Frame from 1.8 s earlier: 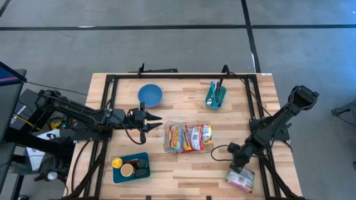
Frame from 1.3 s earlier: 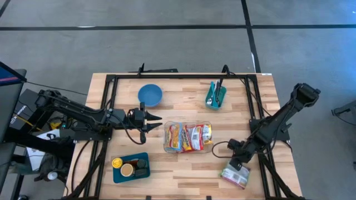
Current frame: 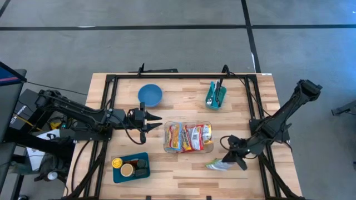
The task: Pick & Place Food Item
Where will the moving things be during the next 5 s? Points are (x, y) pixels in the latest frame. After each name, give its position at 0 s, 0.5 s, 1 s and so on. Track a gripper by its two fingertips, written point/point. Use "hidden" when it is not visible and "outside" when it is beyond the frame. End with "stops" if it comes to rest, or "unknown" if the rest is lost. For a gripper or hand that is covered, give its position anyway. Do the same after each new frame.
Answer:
white and green snack pouch: (220, 165) (214, 162) (205, 149) (194, 140) stops
robot's right gripper: (223, 161)/(223, 161) (220, 162)/(220, 162) (209, 143)/(209, 143) (196, 137)/(196, 137) (190, 136)/(190, 136) (191, 134)/(191, 134) (193, 134)/(193, 134) (196, 131)/(196, 131) (198, 130)/(198, 130) (198, 130)/(199, 128) (197, 130)/(200, 126)

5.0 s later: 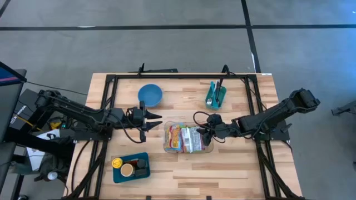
robot's right gripper: (197, 130)/(200, 126) (197, 126)/(200, 122) (199, 121)/(202, 118) (204, 114)/(206, 112) (202, 126)/(202, 126) (199, 131)/(199, 131) (197, 129)/(197, 129) (197, 129)/(197, 129) (196, 131)/(196, 131) (195, 128)/(195, 128) (194, 126)/(194, 126)

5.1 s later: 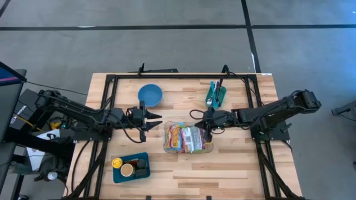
robot's left gripper: (163, 117)/(163, 122) (163, 117)/(163, 122) (163, 117)/(163, 122) (163, 117)/(163, 122) (163, 117)/(163, 122) (162, 120)/(162, 124) (154, 111)/(154, 116) (145, 101)/(145, 105) (137, 97)/(137, 102) (130, 97)/(130, 101) (123, 96)/(124, 101)
robot's right gripper: (195, 125)/(195, 125) (198, 116)/(198, 116) (201, 115)/(201, 115) (204, 119)/(204, 119) (198, 123)/(198, 123) (197, 127)/(197, 127) (197, 112)/(197, 112) (211, 102)/(211, 102) (222, 103)/(222, 103) (237, 105)/(237, 105) (243, 106)/(243, 106)

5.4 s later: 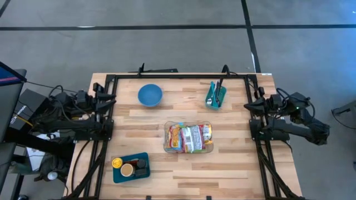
robot's left gripper: (118, 96)/(118, 101) (117, 97)/(117, 101) (125, 99)/(125, 104) (132, 104)/(132, 108) (137, 105)/(137, 109) (140, 106)/(141, 110) stops
robot's right gripper: (243, 106)/(243, 106) (243, 106)/(243, 106) (240, 105)/(240, 105) (234, 107)/(234, 107) (229, 102)/(229, 102) (224, 106)/(224, 106) stops

